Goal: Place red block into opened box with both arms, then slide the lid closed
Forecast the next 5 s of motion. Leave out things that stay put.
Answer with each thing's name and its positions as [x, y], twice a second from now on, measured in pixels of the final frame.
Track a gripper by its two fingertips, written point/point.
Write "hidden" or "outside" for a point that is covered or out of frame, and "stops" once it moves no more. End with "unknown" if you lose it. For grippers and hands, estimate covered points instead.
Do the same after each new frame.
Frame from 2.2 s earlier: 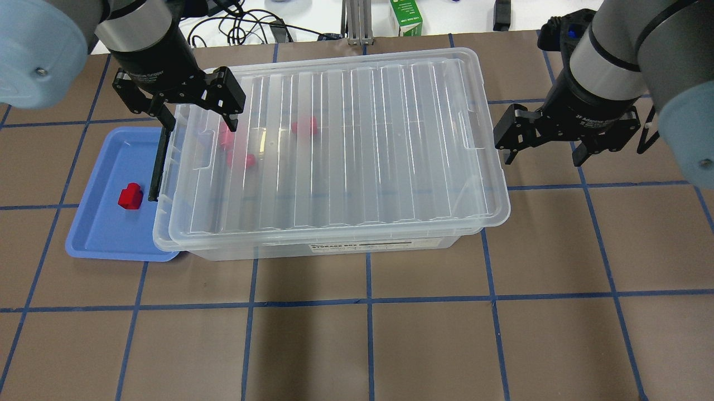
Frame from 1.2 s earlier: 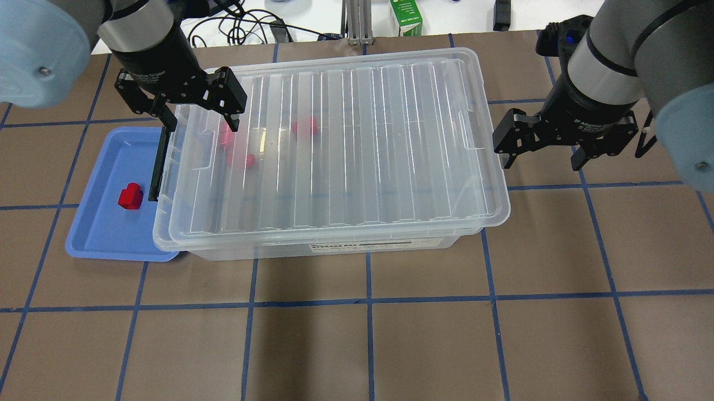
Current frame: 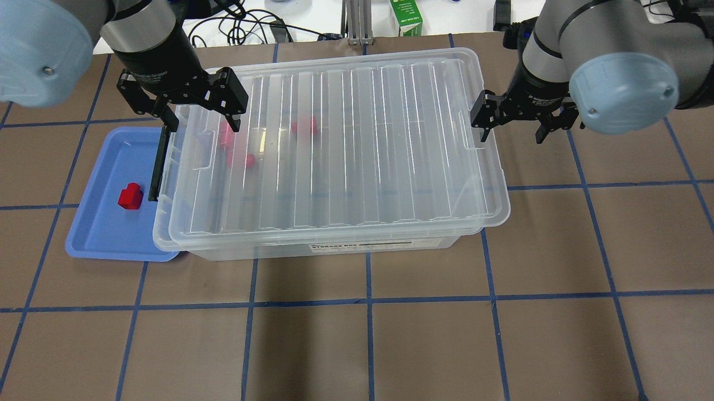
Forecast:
clear ribbed plastic lid: [335, 144] [335, 144] [335, 144] [338, 143] [357, 141] [380, 140] [401, 139] [420, 137] [433, 136] [441, 136] [447, 136]
robot's left gripper: [179, 128]/[235, 127] [179, 128]/[235, 127] [179, 127]/[235, 127] [178, 127]/[234, 126] [163, 125]/[219, 123] [111, 122]/[164, 120] [71, 132]/[117, 134] [63, 150]/[102, 156] [92, 173]/[128, 179] [101, 189]/[135, 193] [110, 197]/[140, 199]
robot's right gripper: [485, 138]/[536, 140] [481, 137]/[530, 139] [479, 141]/[527, 142] [486, 141]/[534, 141] [504, 138]/[552, 140] [534, 134]/[583, 139] [553, 134]/[603, 136] [570, 131]/[621, 132] [582, 128]/[634, 126] [593, 128]/[645, 126] [600, 128]/[652, 125]

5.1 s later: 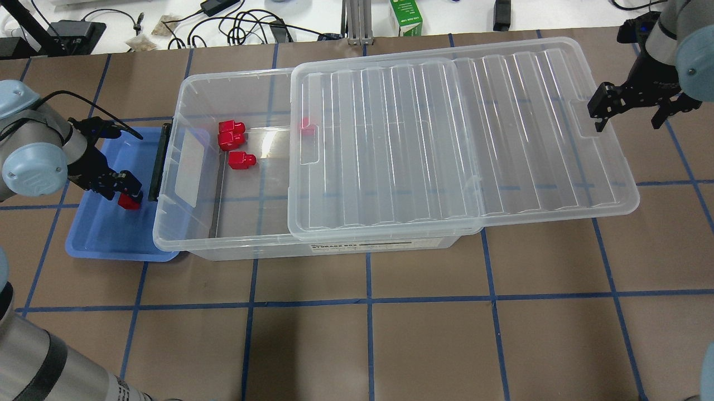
red block: [131, 196] [124, 192] [101, 174] [108, 147] [157, 133] [204, 156] [227, 183] [237, 199] [242, 208] [246, 211] [247, 212]
robot's left gripper: [111, 197]/[141, 200] [120, 197]/[133, 199] [98, 179]/[111, 181] [92, 141]/[107, 143] [161, 132]/[178, 133] [206, 160]/[223, 161] [222, 183]/[238, 183] [233, 201]/[248, 200] [238, 211]/[253, 210] [235, 208]/[257, 207] [216, 184]/[257, 182]
robot's right gripper: [600, 127]/[653, 124] [610, 108]/[666, 105] [628, 93]/[689, 89] [631, 99]/[691, 94] [631, 100]/[691, 95] [634, 103]/[694, 98] [638, 112]/[697, 107] [641, 113]/[699, 108] stops

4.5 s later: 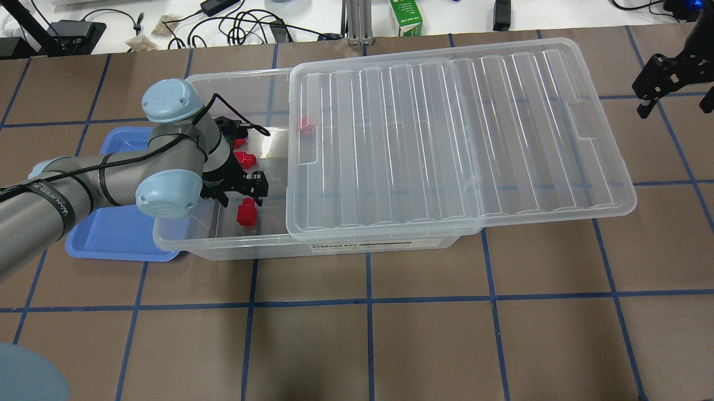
clear ribbed plastic lid: [447, 136] [447, 136] [447, 136] [447, 136] [447, 136] [440, 136] [427, 137] [412, 138] [383, 141] [355, 143] [339, 144]
robot's left gripper: [233, 207]/[258, 206] [214, 182]/[255, 180] [183, 151]/[232, 148] [170, 135]/[224, 134] [158, 130]/[215, 131] [151, 120]/[208, 120] stops
robot's right gripper: [643, 114]/[702, 109] [644, 114]/[702, 109] [651, 124]/[705, 120] [640, 131]/[693, 132] [630, 144]/[683, 145] [622, 142]/[674, 143] [607, 142]/[658, 142] [580, 143]/[630, 142] [550, 144]/[599, 144] [521, 147]/[571, 148] [504, 147]/[553, 151]

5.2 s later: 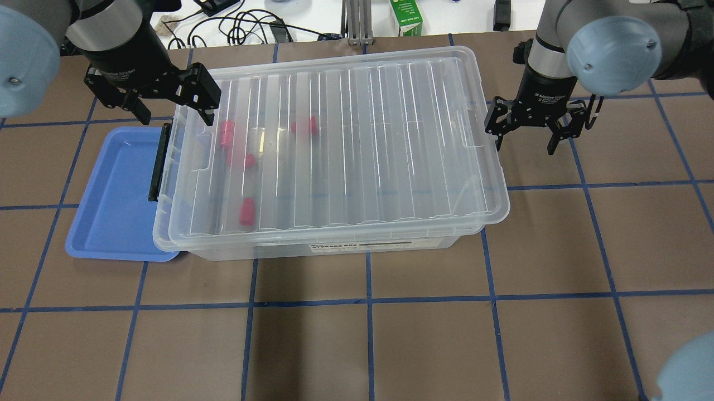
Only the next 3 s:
robot's right gripper: [499, 148]/[548, 151] [496, 148]/[545, 151] [507, 129]/[561, 133] [515, 119]/[574, 124] [495, 124]/[555, 125] stops

